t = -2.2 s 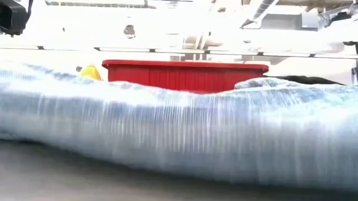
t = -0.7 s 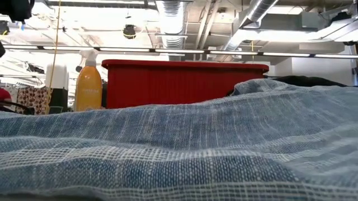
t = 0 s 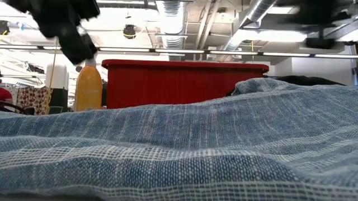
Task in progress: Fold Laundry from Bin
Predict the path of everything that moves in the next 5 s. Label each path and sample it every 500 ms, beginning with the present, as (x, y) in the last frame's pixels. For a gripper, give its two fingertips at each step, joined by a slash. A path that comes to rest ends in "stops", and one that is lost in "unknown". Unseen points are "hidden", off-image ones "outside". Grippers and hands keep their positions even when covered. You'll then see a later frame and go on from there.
blue striped button-up shirt: (193, 141) (193, 141) (193, 141) (193, 141) (193, 141) (194, 140) (195, 139) (197, 135) (202, 131) (201, 127) (200, 124)
left gripper: (78, 64)/(91, 59) (102, 85)/(91, 80) (101, 83)/(93, 80) (97, 87)/(92, 85) (99, 102)/(95, 101) (98, 116)/(94, 116) (86, 119)/(82, 119) (86, 103)/(82, 103) (91, 87)/(88, 88) (86, 77)/(83, 77) (80, 66)/(77, 67)
right gripper: (309, 45)/(313, 47) (200, 65)/(204, 66) (208, 101)/(212, 102) (219, 117)/(224, 117) (228, 119)/(232, 118) (230, 118)/(234, 118) (236, 101)/(239, 101) (256, 51)/(260, 51) (315, 15)/(319, 15) outside outside

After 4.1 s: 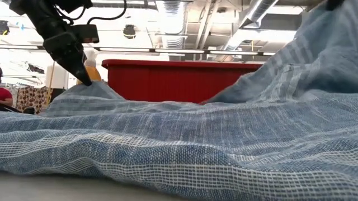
blue striped button-up shirt: (202, 130) (201, 126) (200, 123) (198, 120) (193, 119) (193, 121) (196, 126) (193, 132) (192, 139) (193, 142) (193, 142)
left gripper: (91, 85)/(88, 85) (85, 74)/(82, 75) (79, 64)/(76, 65) (71, 53)/(68, 55) (42, 48)/(38, 50) (20, 48)/(15, 50) outside outside outside outside (192, 52)/(187, 51)

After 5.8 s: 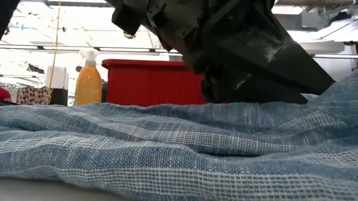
blue striped button-up shirt: (193, 143) (193, 143) (194, 141) (197, 138) (200, 136) (203, 133) (205, 131) stops
left gripper: (337, 90)/(308, 102) (334, 61)/(315, 82) (352, 91)/(339, 100) (345, 73)/(344, 81) (306, 64)/(304, 71) (266, 56)/(263, 62) (251, 47)/(247, 53) (254, 43)/(250, 49) (251, 46)/(247, 52) (247, 49)/(242, 57) (212, 62)/(208, 69)

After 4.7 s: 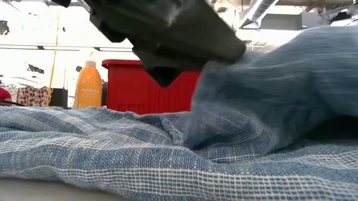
blue striped button-up shirt: (206, 130) (206, 130) (206, 129) (207, 129) (204, 126) (204, 126) (204, 126) (204, 126) (204, 126) (206, 130) (213, 117)
left gripper: (245, 49)/(241, 59) (183, 73)/(179, 77) (144, 97)/(140, 97) (139, 120)/(134, 120) (141, 113)/(136, 113) (151, 71)/(147, 73) (184, 55)/(181, 64) (217, 40)/(215, 55) (258, 78)/(249, 90) (257, 117)/(246, 121) (201, 99)/(193, 103)
right gripper: outside outside outside (357, 117)/(357, 117) (346, 117)/(351, 116) outside outside outside outside outside outside

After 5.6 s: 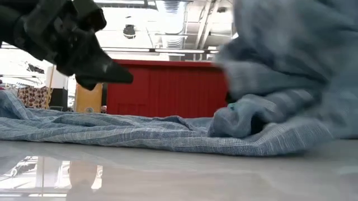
blue striped button-up shirt: (221, 102) (143, 96) (92, 95) (76, 93) (70, 103) (64, 113) (64, 114) (64, 114) (64, 113) (63, 113) (67, 104)
left gripper: (133, 77)/(130, 82) (124, 34)/(120, 37) outside outside outside outside outside outside outside outside (124, 95)/(135, 81)
right gripper: outside outside (80, 8)/(81, 12) (61, 6)/(64, 12) (57, 19)/(63, 29) (53, 33)/(62, 47) (140, 12)/(145, 23) (176, 65)/(192, 76) (162, 77)/(175, 91) (148, 88)/(158, 106) (144, 79)/(150, 95)

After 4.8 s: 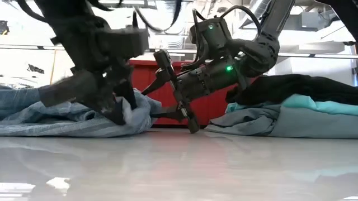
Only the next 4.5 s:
blue striped button-up shirt: (63, 113) (74, 92) (96, 74) (125, 57) (155, 40) (129, 50) (154, 47) (175, 32) (139, 57) (142, 74)
left gripper: (123, 125)/(135, 108) (127, 49)/(133, 41) outside outside outside outside outside outside outside outside
right gripper: (140, 95)/(148, 116) (149, 55)/(153, 64) outside outside outside outside outside outside (204, 8)/(205, 14) (229, 20)/(230, 26)

